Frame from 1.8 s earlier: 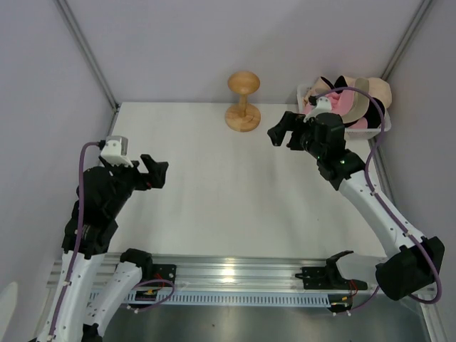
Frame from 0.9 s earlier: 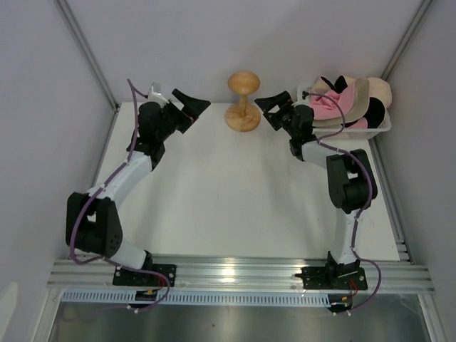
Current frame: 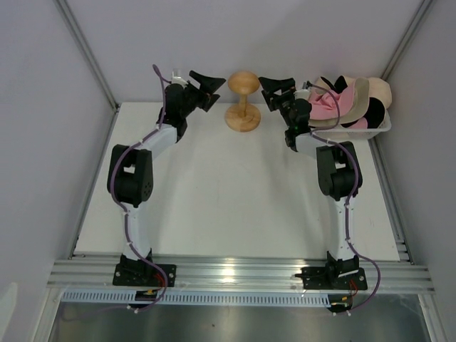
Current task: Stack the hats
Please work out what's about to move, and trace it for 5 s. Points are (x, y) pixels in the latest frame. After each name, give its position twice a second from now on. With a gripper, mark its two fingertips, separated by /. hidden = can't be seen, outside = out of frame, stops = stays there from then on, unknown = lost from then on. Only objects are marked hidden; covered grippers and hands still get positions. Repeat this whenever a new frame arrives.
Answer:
wooden hat stand: (243, 100) (243, 100) (244, 100) (244, 100) (242, 98) (231, 116) (223, 143) (230, 174) (229, 183) stops
robot's left gripper: (219, 95)/(225, 80) (227, 88)/(231, 74) (230, 81)/(235, 67) (237, 84)/(241, 72) (237, 83)/(238, 79) (228, 99)/(229, 95) (217, 129)/(219, 124) (221, 167)/(224, 163) (220, 175)/(223, 170) (195, 180)/(211, 172) (144, 139)/(169, 131)
robot's right gripper: (260, 78)/(263, 90) (253, 77)/(257, 90) (252, 80)/(255, 92) (252, 79)/(253, 85) (251, 82)/(251, 86) (242, 97)/(242, 101) (231, 125)/(233, 129) (237, 161)/(240, 165) (235, 167)/(239, 172) (246, 161)/(263, 173) (330, 117)/(347, 135)

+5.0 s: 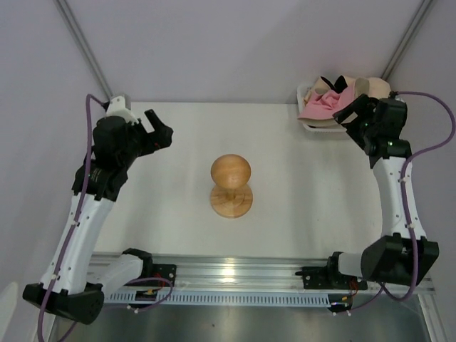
pink bucket hat: (335, 105) (335, 105) (335, 105) (330, 102) (250, 85) (218, 107) (207, 117) (190, 127) (214, 160) (237, 177) (240, 182)
robot's left gripper: (145, 138)/(170, 130) (148, 138)/(173, 133) (150, 140)/(174, 134) (152, 134)/(175, 128) (172, 118)/(190, 116) (172, 121)/(191, 131) (178, 124)/(185, 127) (164, 112)/(164, 112) (196, 151)/(196, 151) (229, 165)/(229, 165) (238, 178)/(238, 178)
robot's right gripper: (334, 115)/(350, 132) (340, 98)/(355, 111) (343, 100)/(352, 107) (331, 83)/(331, 83) (264, 56)/(264, 56) (216, 83)/(216, 83) (203, 97)/(203, 97) (206, 106)/(206, 106) (238, 149)/(238, 149) (263, 170)/(263, 170) (263, 184)/(263, 184)

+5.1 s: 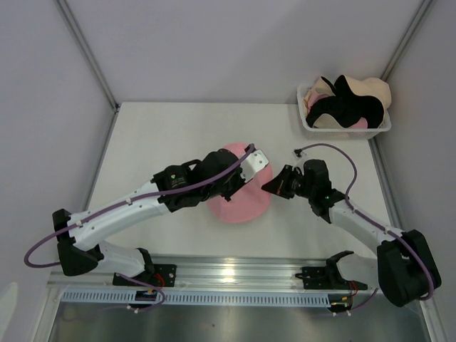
pink bucket hat: (239, 184) (232, 188) (228, 189) stops
beige bucket hat: (364, 99) (364, 99) (364, 99) (364, 99) (364, 99) (364, 99) (364, 99) (360, 87) (331, 71) (257, 86) (232, 101)
robot's left gripper: (239, 180)/(239, 180) (197, 148)/(217, 157) (174, 173)/(191, 167) (171, 168)/(187, 161) (167, 163)/(181, 156) (160, 161)/(174, 153) (155, 159)/(168, 151) (157, 156)/(169, 148) (164, 137)/(177, 131) (181, 118)/(194, 114) (190, 117)/(208, 121)
robot's right gripper: (263, 187)/(263, 187) (262, 192)/(271, 196) (308, 133)/(325, 145) (357, 114)/(370, 130) (365, 99)/(378, 116) (375, 90)/(378, 110) (377, 80)/(378, 96) (369, 81)/(369, 81) (351, 27)/(351, 27) (261, 59)/(261, 59) (225, 91)/(225, 91)

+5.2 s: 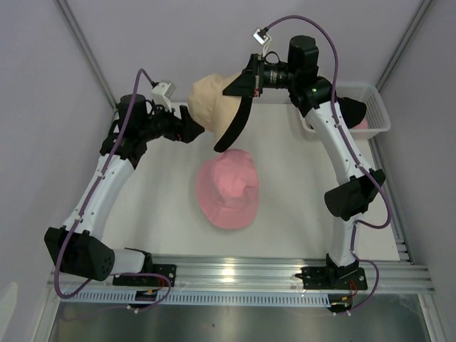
beige bucket hat: (221, 108) (209, 109) (213, 131) (222, 158) (232, 176) (236, 179) (231, 180) stops
robot's left gripper: (185, 123)/(204, 128) (196, 120)/(196, 120) (179, 133)/(179, 133) (198, 171)/(198, 171) (218, 180)/(218, 180) (221, 178)/(224, 186) (177, 152)/(203, 170) (163, 187)/(179, 174) (182, 188)/(187, 174) (187, 182)/(191, 170) (187, 189)/(191, 178)
robot's right gripper: (223, 93)/(223, 93) (217, 99)/(217, 99) (218, 125)/(218, 125) (254, 153)/(254, 153) (268, 160)/(268, 160) (290, 175)/(293, 177) (275, 161)/(284, 167) (265, 164)/(273, 172) (261, 165)/(267, 172) (261, 170)/(263, 172) (261, 172)/(261, 172)

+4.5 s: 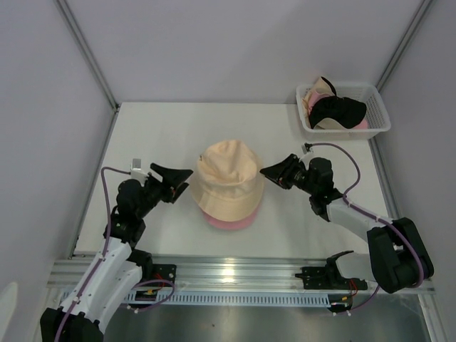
beige bucket hat: (228, 180) (227, 181) (229, 180) (232, 176) (235, 178) (231, 187) (229, 193) (228, 196) (225, 194) stops
robot's left gripper: (187, 182)/(191, 170) (187, 189)/(191, 179) (191, 183)/(192, 181) (192, 173)/(192, 173) (194, 168)/(194, 168) (191, 179)/(191, 179) (190, 191)/(190, 191) (190, 194)/(190, 194) (179, 198)/(181, 196) (131, 165)/(155, 155) (137, 158)/(163, 150)
robot's right gripper: (261, 170)/(263, 172) (261, 172)/(261, 172) (261, 174)/(261, 174) (263, 175)/(263, 175) (270, 178)/(270, 178) (267, 186)/(267, 186) (264, 187)/(264, 187) (260, 191)/(260, 191) (265, 183)/(276, 188) (330, 99)/(351, 106) (327, 114)/(350, 119)

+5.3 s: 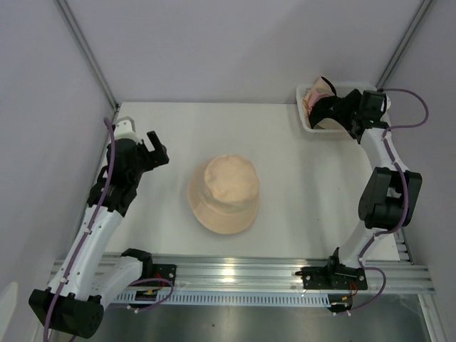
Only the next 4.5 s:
black bucket hat: (337, 113) (337, 113) (336, 113) (332, 102) (299, 88) (230, 93) (197, 121) (189, 129) (196, 152) (215, 170)
robot's left gripper: (138, 155)/(163, 147) (134, 158)/(159, 149) (132, 161)/(157, 152) (127, 162)/(151, 152) (137, 156)/(159, 147) (157, 133)/(175, 132) (164, 133)/(181, 145) (176, 133)/(176, 133) (165, 147)/(165, 147) (200, 170)/(200, 170)
robot's right gripper: (332, 109)/(346, 126) (323, 103)/(332, 123) (319, 105)/(326, 118) (323, 110)/(323, 110) (311, 47)/(311, 47) (224, 74)/(224, 74) (194, 100)/(194, 100) (189, 114)/(189, 114) (213, 130)/(213, 130) (239, 144)/(239, 144)

